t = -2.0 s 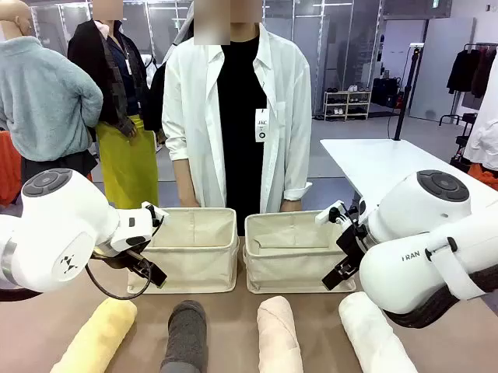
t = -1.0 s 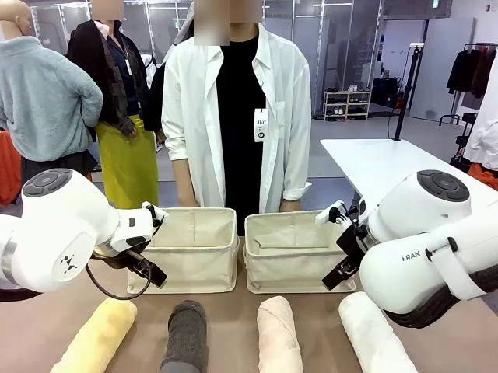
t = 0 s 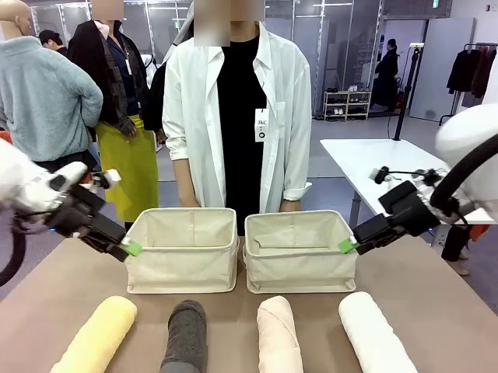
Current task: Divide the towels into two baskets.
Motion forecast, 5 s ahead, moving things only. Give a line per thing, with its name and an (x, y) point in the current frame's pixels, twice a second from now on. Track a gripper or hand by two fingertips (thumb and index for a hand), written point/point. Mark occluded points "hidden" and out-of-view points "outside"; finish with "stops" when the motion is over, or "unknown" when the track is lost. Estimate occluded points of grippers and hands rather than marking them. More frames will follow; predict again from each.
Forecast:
hand on the left: (199, 217)/(193, 228) (202, 216)/(196, 227) (204, 214)/(198, 225) (207, 210)/(201, 221) (205, 205)/(196, 218) (200, 200)/(187, 214) (193, 198)/(179, 214) (183, 199)/(172, 216) (180, 201)/(170, 220) stops
hand on the right: (282, 221)/(286, 232) (283, 221)/(287, 232) (291, 222)/(295, 232) (303, 223)/(307, 233) (310, 224)/(314, 234) (313, 223)/(317, 234) (306, 223)/(310, 234) (292, 223)/(296, 234) (285, 222)/(289, 233) stops
robot's left gripper: (141, 254)/(128, 257) (60, 236)/(72, 256) outside outside outside outside outside (18, 241)/(19, 258) (59, 274)/(44, 282) (93, 291)/(68, 292) (105, 300)/(74, 299)
robot's right gripper: (357, 251)/(341, 249) (404, 256)/(403, 232) (496, 276)/outside outside outside stops

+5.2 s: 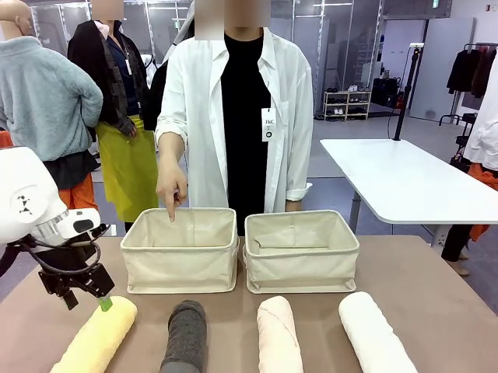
rolled yellow towel: (93, 340) (93, 340) (95, 342) (97, 343) (91, 334) (79, 311) (76, 292) (79, 291) (113, 235) (160, 218) (177, 224)
hand on the left: (181, 202)/(172, 221) (184, 202)/(175, 222) (184, 201)/(176, 221) (185, 201)/(176, 220) (185, 201)/(176, 221) (185, 202)/(176, 222) (184, 203)/(175, 224) (184, 203)/(174, 223) (185, 202)/(176, 223) (190, 204)/(181, 222) (196, 215)/(189, 226)
robot's left gripper: (106, 308)/(75, 306) (113, 319)/(82, 316) (120, 335)/(91, 331) (118, 341)/(104, 338) (117, 330)/(104, 328) (101, 301)/(94, 293) (102, 297)/(109, 281) (102, 298)/(109, 282) (130, 247)/(137, 232) (178, 222)/(184, 212) (189, 229)/(195, 219)

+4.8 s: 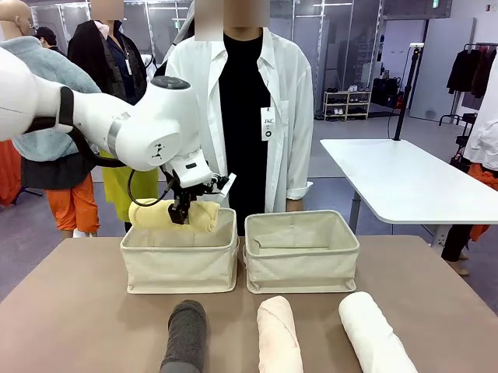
rolled yellow towel: (174, 216) (179, 232) (182, 239) (189, 249) stops
hand on the left: (195, 214)/(188, 225) (197, 217)/(191, 228) (196, 217)/(190, 228) (195, 217)/(189, 228) (195, 217)/(189, 228) (195, 217)/(189, 228) (195, 217)/(189, 228) (195, 217)/(188, 228) (196, 217)/(190, 227) (203, 215)/(197, 226) (216, 213)/(210, 225)
hand on the right: (286, 220)/(290, 231) (283, 219)/(288, 230) (282, 217)/(287, 228) (282, 217)/(287, 228) (282, 218)/(287, 229) (283, 219)/(287, 230) (283, 219)/(288, 230) (283, 220)/(288, 231) (284, 220)/(289, 231) (287, 218)/(292, 230) (296, 199)/(299, 210)
robot's left gripper: (187, 222)/(192, 213) (191, 238)/(196, 227) (187, 241)/(194, 223) (184, 239)/(193, 216) (187, 241)/(196, 219) (187, 240)/(196, 218) (174, 220)/(176, 200) (116, 228)/(120, 223) (16, 259)/(29, 269) outside outside

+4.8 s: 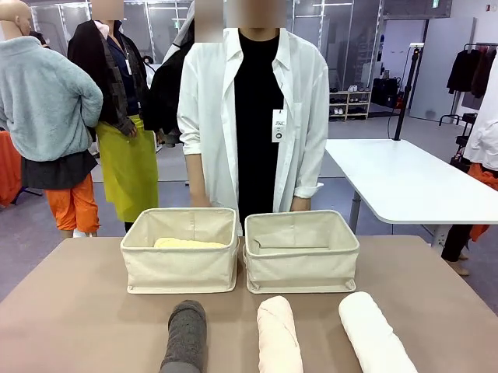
rolled white towel: (377, 339) (377, 339) (377, 339) (377, 339) (377, 339) (377, 339) (376, 340) (376, 341) (376, 341) (379, 334) (385, 306)
hand on the left: (211, 214)/(205, 225) (223, 212)/(217, 225) (222, 211)/(215, 223) (222, 211)/(215, 223) (217, 212)/(210, 224) (208, 214)/(202, 225) (205, 214)/(198, 226) stops
hand on the right: (291, 216)/(296, 228) (303, 174)/(304, 183) (304, 197)/(315, 217) (302, 199)/(312, 218) (299, 200)/(309, 219) (296, 198)/(307, 218) (294, 198)/(305, 217) stops
robot's right gripper: outside outside outside outside/(496, 244) (440, 270)/(420, 246) (409, 293)/(381, 279) (390, 309)/(357, 299) (381, 321)/(349, 315) (368, 326)/(353, 324) (368, 320)/(355, 319) (358, 276)/(348, 280)

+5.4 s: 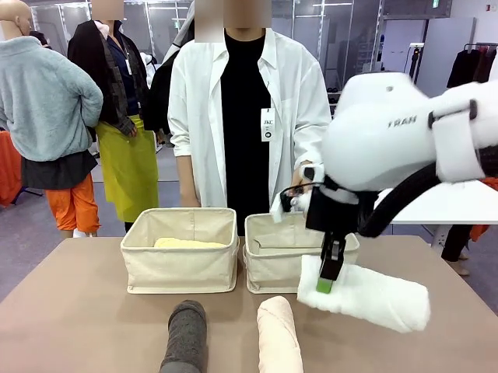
rolled white towel: (363, 294) (357, 297) (356, 290) (341, 252) (322, 231) (310, 238) (298, 245) (294, 250) stops
hand on the right: (290, 197)/(305, 218) (289, 197)/(304, 218) (289, 197)/(304, 218) (290, 198)/(304, 218) (290, 203)/(301, 221) (291, 210)/(299, 225) (292, 217)/(297, 228) (294, 218)/(298, 229) (293, 219)/(297, 230) stops
robot's right gripper: (324, 279)/(323, 290) (317, 286)/(318, 299) (315, 282)/(317, 294) (310, 243)/(313, 253) (293, 224)/(296, 231) (281, 227)/(284, 234) (275, 230)/(278, 248) (274, 226)/(277, 245) (275, 225)/(277, 244) (274, 226)/(277, 245) (282, 217)/(283, 236)

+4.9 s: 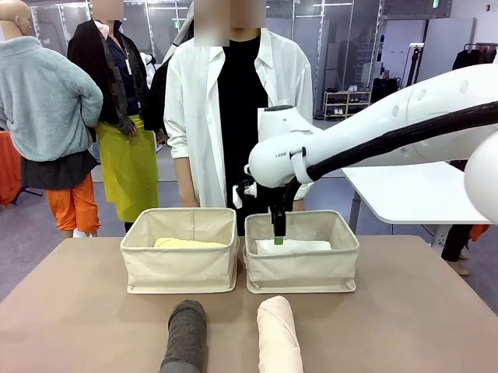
hand on the left: (199, 216)/(193, 227) (199, 216)/(193, 227) (198, 216)/(192, 227) (200, 216)/(194, 227) (203, 216)/(197, 227) (209, 214)/(203, 225) (223, 212)/(217, 224) (226, 212)/(219, 223) (222, 212)/(216, 224) (205, 213)/(198, 225) (196, 215)/(189, 227)
hand on the right: (289, 219)/(294, 230) (288, 219)/(293, 230) (288, 219)/(293, 230) (289, 219)/(293, 230) (291, 218)/(296, 228) (290, 211)/(296, 221) (297, 193)/(305, 204) (300, 195)/(311, 211) (296, 198)/(306, 215) (290, 199)/(301, 217) (287, 200)/(299, 218)
robot's right gripper: (277, 222)/(279, 241) (311, 218)/(304, 232) (351, 240)/(340, 240) (415, 255)/(422, 237) (485, 302)/outside (485, 301)/(496, 273) (485, 301)/(496, 273) (485, 301)/(496, 273) (479, 300)/(489, 272) (413, 287)/(401, 261) (343, 295)/(316, 274)

